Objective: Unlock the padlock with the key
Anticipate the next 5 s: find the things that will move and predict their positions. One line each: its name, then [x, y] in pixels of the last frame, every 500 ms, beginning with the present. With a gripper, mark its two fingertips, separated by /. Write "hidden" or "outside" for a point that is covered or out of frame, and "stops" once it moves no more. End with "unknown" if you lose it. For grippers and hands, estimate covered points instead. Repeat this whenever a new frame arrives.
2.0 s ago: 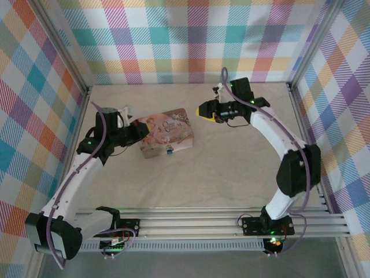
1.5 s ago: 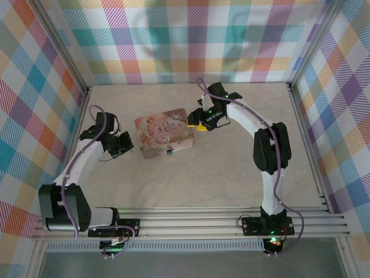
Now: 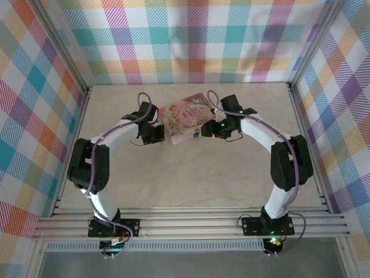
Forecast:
pink illustrated tin box: [188, 118] [188, 118] [188, 118] [188, 118] [187, 116] [188, 121] [187, 126] [182, 130] stops
small blue padlock: [197, 134] [197, 134] hidden hidden hidden hidden hidden [183, 141] stops
small silver key: [197, 138] [197, 138] hidden hidden hidden hidden hidden [180, 144] stops
robot's left gripper: [162, 139]/[162, 139] [154, 146]/[154, 146] [154, 148]/[154, 148] [153, 149]/[153, 149] [151, 154]/[151, 154] [155, 155]/[155, 155] [170, 154]/[170, 154] [172, 154]/[172, 154] [175, 149]/[175, 149] [178, 147]/[178, 147] [178, 148]/[178, 148]
robot's right gripper: [202, 134]/[211, 135] [197, 132]/[206, 130] [193, 138]/[203, 136] [193, 137]/[201, 135] [192, 133]/[195, 133] [191, 139]/[194, 138] [188, 141]/[191, 142] [183, 139]/[186, 140] stops

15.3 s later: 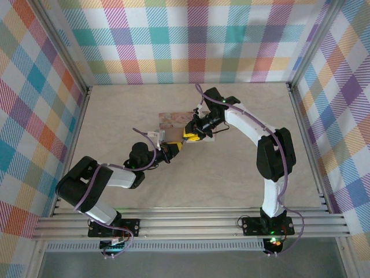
pink illustrated tin box: [187, 127] [189, 127] [191, 127] [193, 128] [194, 129] [194, 130] [194, 132] [194, 133] stops
small blue padlock: [186, 139] [188, 138] [190, 137] [192, 139] [193, 142] [194, 145] [195, 149] [195, 155] stops
small silver key: [183, 142] [185, 141] [187, 141] [190, 142] [191, 145] [192, 148] [193, 152] [194, 160] [193, 161] stops
robot's left gripper: [181, 144]/[181, 144] [183, 142]/[183, 142] [185, 142]/[185, 142] [188, 144]/[188, 144] [189, 143]/[189, 143] [189, 143]/[189, 143] [193, 154]/[194, 154] [192, 164]/[192, 164] stops
robot's right gripper: [185, 137]/[187, 138] [186, 135]/[189, 137] [188, 135]/[191, 136] [190, 137]/[193, 138] [190, 138]/[193, 139] [190, 138]/[193, 140] [194, 147]/[197, 149] [193, 154]/[195, 155] [191, 153]/[196, 157] [192, 154]/[199, 158] [189, 156]/[197, 159]

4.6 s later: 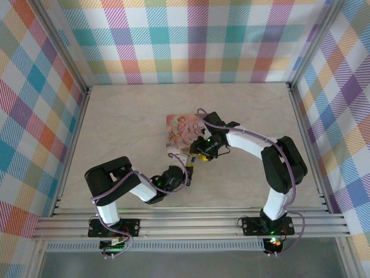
small blue padlock: [194, 158] [194, 158] [194, 158] [194, 158] [196, 161] [195, 157] [193, 155] [193, 156] [195, 158] [198, 157] [209, 152]
small silver key: [193, 163] [193, 163] [193, 163] [193, 163] [194, 166] [192, 162] [188, 159] [188, 161] [190, 162] [193, 161] [205, 155]
robot's left gripper: [191, 165]/[191, 165] [192, 165]/[192, 165] [192, 165]/[192, 165] [192, 165]/[192, 165] [187, 160]/[193, 161] [174, 154]/[183, 155] [170, 155]/[180, 155] [164, 155]/[174, 155] [158, 160]/[168, 160] [159, 157]/[169, 158] [159, 156]/[170, 157]
robot's right gripper: [191, 155]/[198, 158] [189, 156]/[196, 159] [190, 157]/[198, 160] [194, 159]/[195, 159] [197, 160]/[198, 160] [196, 157]/[197, 157] [194, 154]/[194, 154] [194, 155]/[194, 155] [199, 157]/[199, 157] [199, 156]/[199, 157] [211, 152]/[211, 152]

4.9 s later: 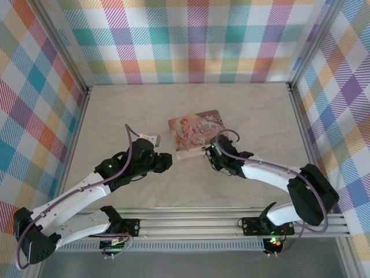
small blue padlock: [206, 152] [217, 149] [203, 164] [186, 188] stops
small silver key: [203, 156] [213, 153] [200, 168] [184, 193] stops
robot's left gripper: [159, 157]/[169, 157] [158, 146]/[170, 146] [141, 147]/[163, 145] [129, 157]/[151, 154] [126, 167]/[148, 163] [125, 166]/[147, 162] [123, 156]/[145, 154] [115, 143]/[137, 143] [110, 142]/[130, 140] [112, 143]/[132, 140] [118, 140]/[137, 138]
robot's right gripper: [208, 153]/[209, 153] [219, 147]/[220, 147] [206, 156]/[206, 156] [186, 186]/[186, 186] [184, 187]/[187, 187] [188, 180]/[194, 181] [207, 169]/[220, 172] [227, 144]/[248, 146] [250, 136]/[271, 137] [251, 137]/[270, 139] [247, 133]/[266, 135]

